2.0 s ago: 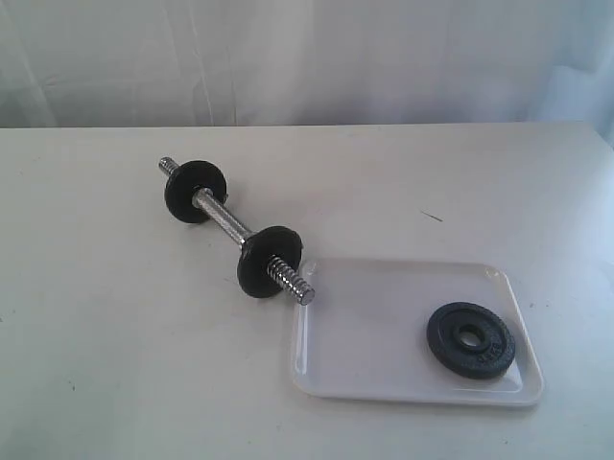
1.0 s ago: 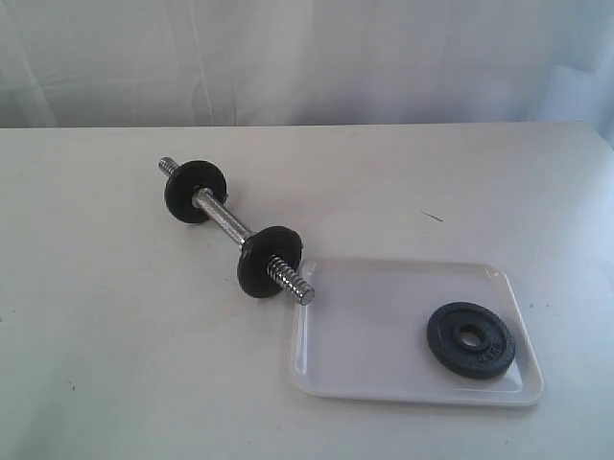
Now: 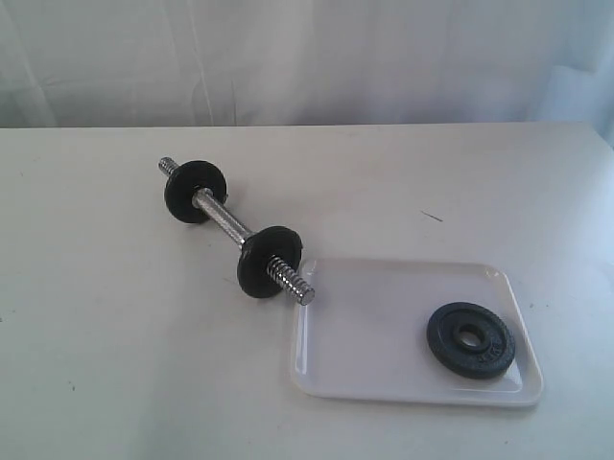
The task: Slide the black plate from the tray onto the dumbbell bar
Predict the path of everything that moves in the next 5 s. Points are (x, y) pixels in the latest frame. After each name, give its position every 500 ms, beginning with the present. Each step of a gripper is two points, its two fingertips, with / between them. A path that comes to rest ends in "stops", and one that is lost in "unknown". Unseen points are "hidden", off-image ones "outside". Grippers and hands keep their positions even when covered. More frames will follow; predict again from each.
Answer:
chrome dumbbell bar with black weights: (234, 230) (234, 230) (234, 230) (234, 230) (234, 230) (234, 230) (234, 230) (233, 231) (227, 233) (222, 233) (217, 234)
robot's left gripper: outside outside (7, 157)/(10, 157) (96, 154)/(113, 157) (137, 156)/(158, 170) (203, 175)/(203, 205) (222, 190)/(209, 227) (248, 211)/(236, 255) (248, 225)/(237, 259) (252, 235)/(242, 268) (252, 242)/(246, 264)
robot's right gripper: outside outside outside outside (603, 168)/outside stops

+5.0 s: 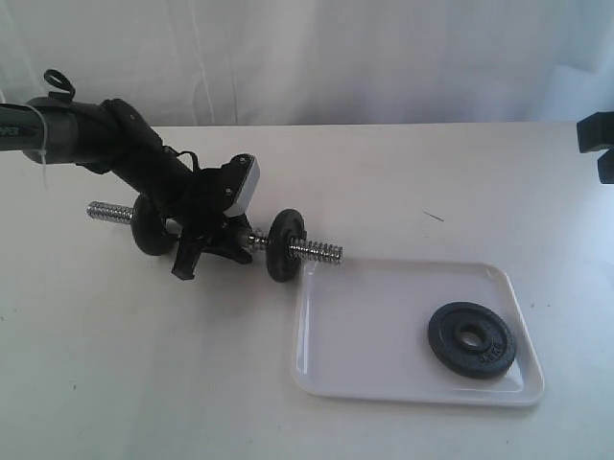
chrome dumbbell bar with black weights: (217, 234) (219, 233) (222, 235) (216, 231) (205, 219) (197, 220) (197, 221) (196, 223) (196, 226) stops
robot's left gripper: (252, 242)/(246, 264) (260, 243)/(255, 264) (263, 245)/(258, 266) (255, 239)/(251, 259) (247, 211)/(247, 227) (244, 213)/(244, 229) (245, 215)/(244, 230) (244, 220)/(242, 236) (244, 220)/(242, 236) (243, 225)/(240, 241) (243, 226)/(239, 243)
robot's right gripper: (603, 170)/outside (603, 170)/outside (603, 170)/outside (603, 170)/outside (603, 170)/outside (566, 191)/(582, 190) (475, 236)/(556, 230) (457, 285)/(531, 265) (443, 329)/(508, 296) (441, 353)/(506, 320) (443, 367)/(508, 327)

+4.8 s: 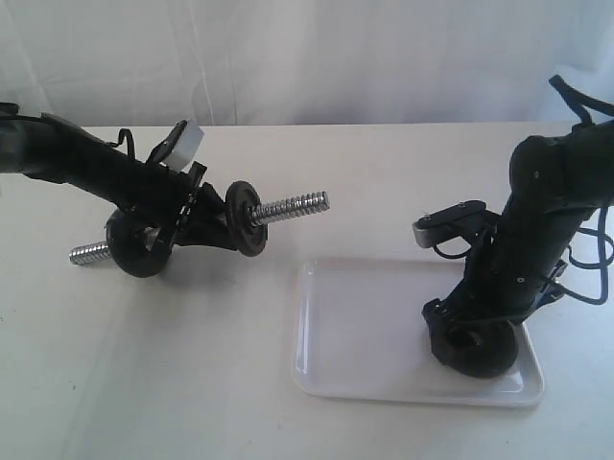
black weight plate: (474, 340) (473, 340) (476, 342) (478, 344) (481, 345) (462, 308) (428, 253) (377, 214) (359, 204) (347, 202) (335, 200)
robot's right gripper: (446, 358)/(513, 320) (443, 370)/(507, 329) (447, 375)/(512, 333) (453, 373)/(513, 335) (454, 372)/(514, 334) (432, 327)/(495, 295) (396, 267)/(453, 260) (354, 211)/(392, 218) (338, 207)/(364, 208) (335, 200)/(362, 206) (316, 202)/(344, 206)

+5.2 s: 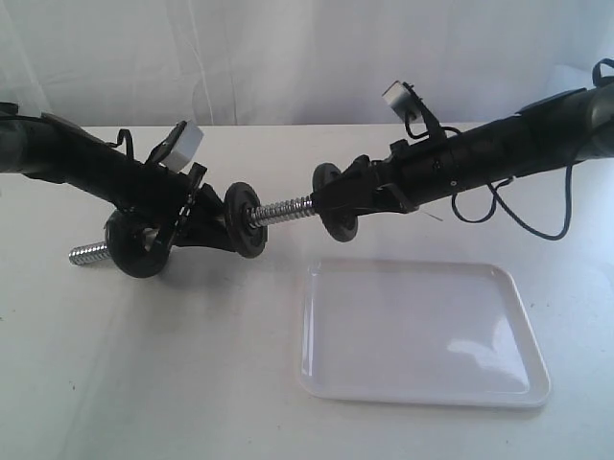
black weight plate: (335, 202) (329, 201) (324, 202) (325, 204) (322, 204) (315, 202) (304, 204) (295, 206) (290, 204) (276, 207) (263, 211)
robot's right gripper: (315, 205)/(344, 208) (307, 207)/(338, 207) (301, 205)/(328, 204) (303, 210)/(330, 208) (302, 210)/(331, 207) (290, 213)/(321, 206) (282, 211)/(315, 203) (272, 210)/(301, 210) (269, 208)/(299, 206) (244, 215)/(278, 210) (241, 214)/(275, 210)

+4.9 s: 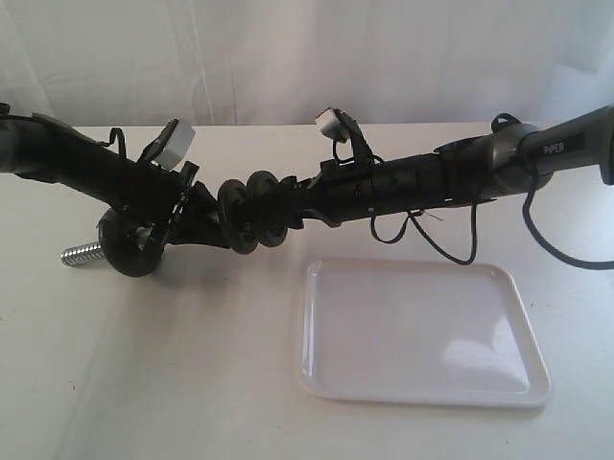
chrome dumbbell bar with black weights: (188, 230) (189, 232) (189, 232) (189, 232) (189, 233) (188, 241) (182, 246) (176, 251) (172, 256) (171, 262) (171, 262)
black weight plate: (266, 209) (250, 218) (250, 218) (250, 218) (251, 220) (252, 234) (251, 243) (250, 252) (248, 261) (246, 267) (246, 267)
robot's left gripper: (237, 227)/(234, 243) (237, 229)/(233, 245) (237, 230)/(233, 246) (237, 230)/(233, 246) (237, 230)/(233, 246) (233, 247)/(226, 264) (221, 267)/(211, 286) (217, 264)/(212, 281) (217, 264)/(211, 284) (217, 260)/(209, 292) (215, 245)/(208, 280)
robot's right gripper: (241, 214)/(275, 210) (237, 182)/(273, 187) (259, 171)/(299, 174) (324, 173)/(331, 173) (367, 193)/(367, 193) (371, 199)/(371, 199) (372, 200)/(372, 200) stops

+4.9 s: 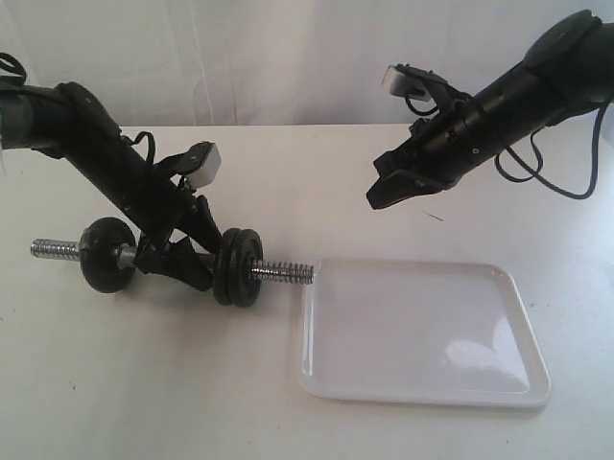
robot's left gripper: (216, 250)/(209, 284) (195, 254)/(189, 289) (188, 225)/(183, 261) (159, 180)/(161, 181) (38, 194)/(42, 195) outside outside outside stops
robot's right gripper: (373, 203)/(373, 203) (374, 204)/(374, 204) (375, 200)/(375, 200) (414, 189)/(415, 189) (499, 188)/(499, 188) (544, 199)/(544, 199) (591, 146)/(591, 146) outside stops

